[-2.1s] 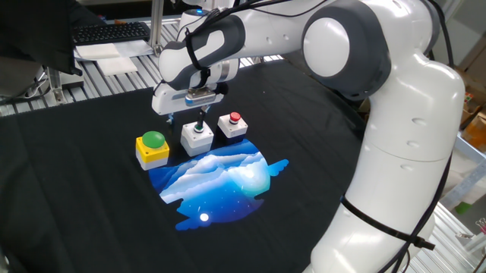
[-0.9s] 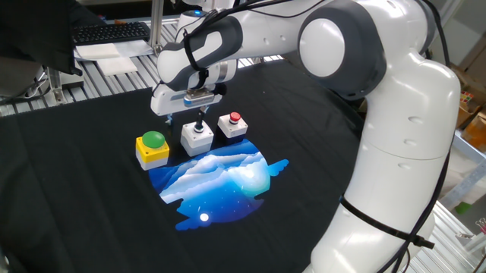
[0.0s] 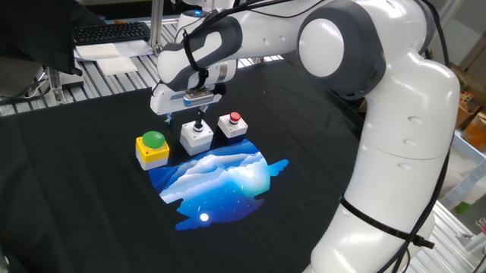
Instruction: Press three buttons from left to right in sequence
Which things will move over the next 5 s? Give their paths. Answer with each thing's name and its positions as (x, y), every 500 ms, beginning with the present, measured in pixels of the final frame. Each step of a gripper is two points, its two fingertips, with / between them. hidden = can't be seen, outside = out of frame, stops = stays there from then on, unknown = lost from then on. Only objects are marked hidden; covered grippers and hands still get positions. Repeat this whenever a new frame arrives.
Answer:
gripper: (196, 127)/(171, 134) (200, 127)/(175, 135) (200, 123)/(175, 130) (198, 119)/(172, 126) (194, 121)/(167, 128) (190, 124)/(162, 131) (190, 124)/(162, 131) (190, 124)/(162, 131) (180, 127)/(172, 129) (168, 129)/(168, 129) (165, 129)/(165, 129)

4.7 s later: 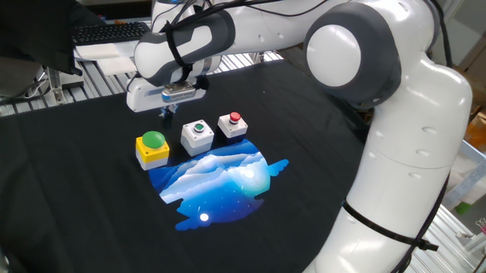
gripper: (166, 129)/(166, 129) (160, 131)/(160, 131) (155, 133)/(155, 133) (154, 130)/(154, 130) (153, 132)/(153, 132) stops

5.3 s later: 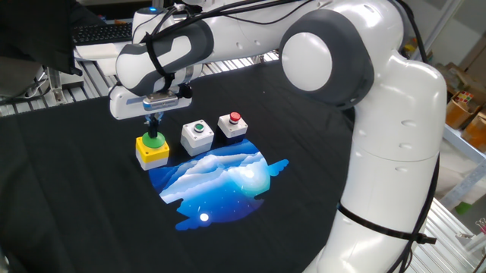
gripper: (153, 136)/(153, 136) (152, 136)/(152, 136) (151, 137)/(151, 137) (152, 136)/(152, 136) (152, 136)/(152, 136) (153, 132)/(153, 132) (154, 122)/(154, 122) (162, 116)/(162, 116) (184, 112)/(184, 112) (203, 112)/(203, 112) (207, 111)/(207, 111)

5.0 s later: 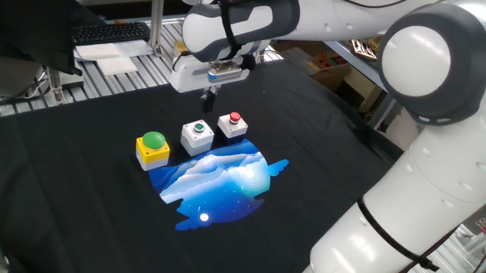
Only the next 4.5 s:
gripper: (207, 111)/(207, 111) (213, 111)/(213, 111) (236, 114)/(236, 114) stops

